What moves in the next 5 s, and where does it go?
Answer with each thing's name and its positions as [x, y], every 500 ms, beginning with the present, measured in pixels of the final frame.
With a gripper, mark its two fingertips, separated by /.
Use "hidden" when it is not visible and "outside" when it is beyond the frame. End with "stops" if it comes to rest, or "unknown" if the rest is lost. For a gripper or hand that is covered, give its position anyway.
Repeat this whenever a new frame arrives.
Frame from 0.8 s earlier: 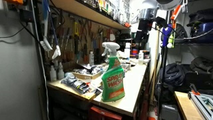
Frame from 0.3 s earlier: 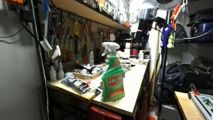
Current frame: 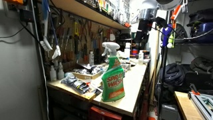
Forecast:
gripper: [142, 50]/[137, 50] [142, 50]/[137, 50] [140, 50]/[133, 50] [133, 59]/[125, 61] [128, 62]/[119, 64] [125, 66]/[116, 69] [125, 70]/[117, 72] [123, 70]/[118, 72] [125, 63]/[119, 64] [121, 62]/[117, 63] [118, 66]/[114, 67]

